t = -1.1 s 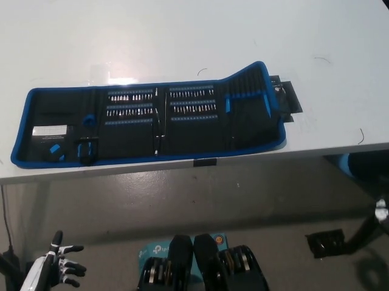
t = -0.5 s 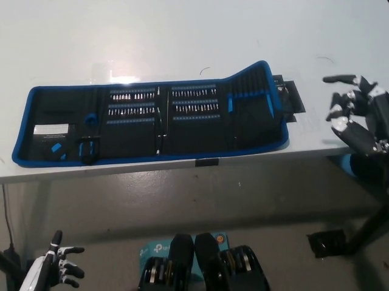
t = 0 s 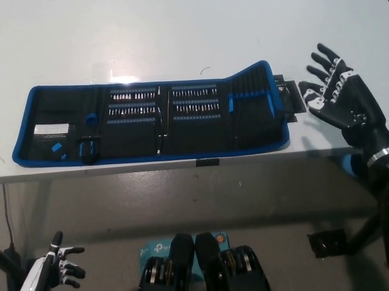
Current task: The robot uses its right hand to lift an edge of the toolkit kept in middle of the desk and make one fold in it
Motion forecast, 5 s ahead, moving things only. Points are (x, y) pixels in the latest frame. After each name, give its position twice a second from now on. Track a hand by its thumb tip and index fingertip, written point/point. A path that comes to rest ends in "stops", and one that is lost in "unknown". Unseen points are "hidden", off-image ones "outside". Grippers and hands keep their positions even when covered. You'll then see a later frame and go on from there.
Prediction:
black toolkit case with blue trim: (152, 120) (152, 120) (152, 120) (152, 120) (152, 120) (152, 120) (151, 120) (147, 121) (146, 122) (130, 122) (117, 126)
left robot hand: (60, 233)/(83, 250) (61, 233)/(85, 250) (63, 233)/(87, 250) (62, 234)/(87, 251) (62, 234)/(86, 250) (63, 233)/(88, 250) (64, 234)/(88, 250) (66, 231)/(90, 247) (68, 230)/(92, 247) (71, 229)/(94, 247) (75, 223)/(96, 240)
right robot hand: (302, 84)/(319, 45) (289, 103)/(315, 70) (291, 116)/(321, 92) (278, 112)/(307, 90) (260, 99)/(288, 75) (263, 117)/(287, 96) (271, 119)/(289, 100) (273, 114)/(285, 104) (270, 115)/(279, 111) (228, 109)/(238, 98) (192, 116)/(198, 100)

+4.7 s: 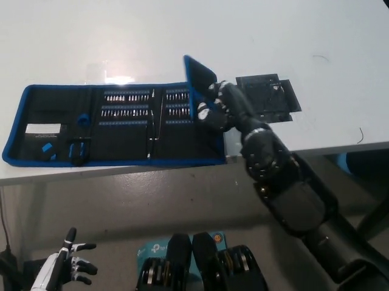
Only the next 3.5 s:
black toolkit case with blue trim: (119, 123) (116, 127) (115, 129) (114, 129) (116, 128) stops
left robot hand: (73, 229)/(95, 246) (76, 218)/(97, 235) (78, 215)/(99, 232) (78, 219)/(99, 236) (77, 220)/(99, 238) stops
right robot hand: (200, 103)/(211, 88) (187, 124)/(189, 107) (177, 136)/(181, 115) (168, 140)/(181, 105) (180, 113)/(194, 74) (288, 106)/(300, 64) (360, 206)/(382, 195) (375, 227)/(388, 222)

